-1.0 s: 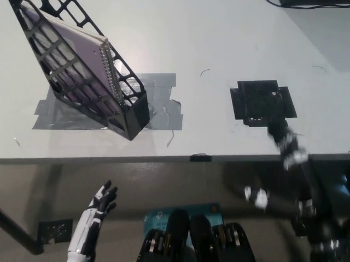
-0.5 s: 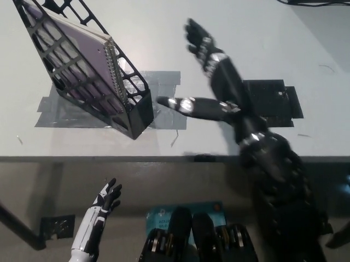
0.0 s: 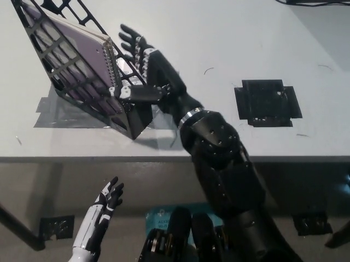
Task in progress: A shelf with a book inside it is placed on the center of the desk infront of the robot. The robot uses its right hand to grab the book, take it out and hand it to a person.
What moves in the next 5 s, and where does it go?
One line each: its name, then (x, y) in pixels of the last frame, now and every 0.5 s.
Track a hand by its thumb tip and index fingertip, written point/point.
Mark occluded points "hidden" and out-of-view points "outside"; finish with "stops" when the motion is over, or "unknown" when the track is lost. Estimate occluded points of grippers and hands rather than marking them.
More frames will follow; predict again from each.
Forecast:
purple spiral notebook: (80, 64) (79, 65) (77, 65) (77, 64) (77, 64) (75, 65) (81, 64) (85, 55) (91, 20) (138, 6) (205, 33)
left robot hand: (122, 184)/(116, 177) (123, 184)/(117, 176) (125, 181)/(120, 174) (127, 179)/(121, 172) (128, 176)/(122, 169) (129, 176)/(123, 168) (129, 175)/(124, 167) (128, 174)/(123, 167) (129, 175)/(124, 168) (129, 177)/(124, 170) (129, 181)/(123, 174)
right robot hand: (98, 91)/(121, 25) (75, 101)/(101, 47) (66, 97)/(93, 51) (63, 92)/(89, 50) (62, 91)/(86, 47) (66, 94)/(87, 50) (72, 88)/(96, 52) (76, 67)/(101, 43) (89, 0)/(120, 0) (170, 0)/(177, 0) (237, 26)/(232, 27)

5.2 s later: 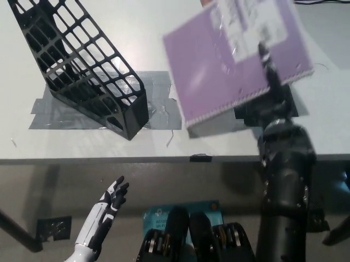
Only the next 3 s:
purple spiral notebook: (236, 56) (209, 82) (210, 72) hidden hidden hidden hidden
left robot hand: (128, 183)/(123, 176) (127, 184)/(122, 177) (126, 184)/(122, 176) (127, 184)/(121, 177) (126, 184)/(121, 177) (122, 183)/(117, 176) (119, 183)/(114, 176)
right robot hand: (261, 43)/(253, 45) (235, 76)/(229, 70) (241, 76)/(237, 70) (257, 77)/(261, 69) (273, 122)/(279, 102) (266, 202)/(272, 168) (244, 221)/(258, 191)
human hand: (224, 0)/(217, 12) (237, 25)/(231, 27) (239, 13)/(233, 16) outside outside outside outside

